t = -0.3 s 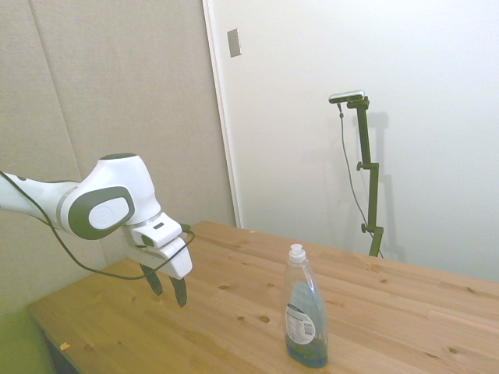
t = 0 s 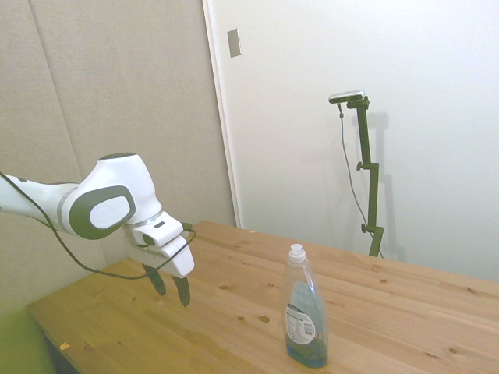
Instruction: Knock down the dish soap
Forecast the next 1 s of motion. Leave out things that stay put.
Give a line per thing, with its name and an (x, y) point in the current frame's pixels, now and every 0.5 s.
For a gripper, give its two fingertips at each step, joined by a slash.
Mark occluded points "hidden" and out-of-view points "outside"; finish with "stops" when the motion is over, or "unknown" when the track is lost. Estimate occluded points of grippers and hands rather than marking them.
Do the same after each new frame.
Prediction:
robot gripper: (163, 295)/(186, 305) (203, 291)/(222, 300) (243, 304)/(256, 311)

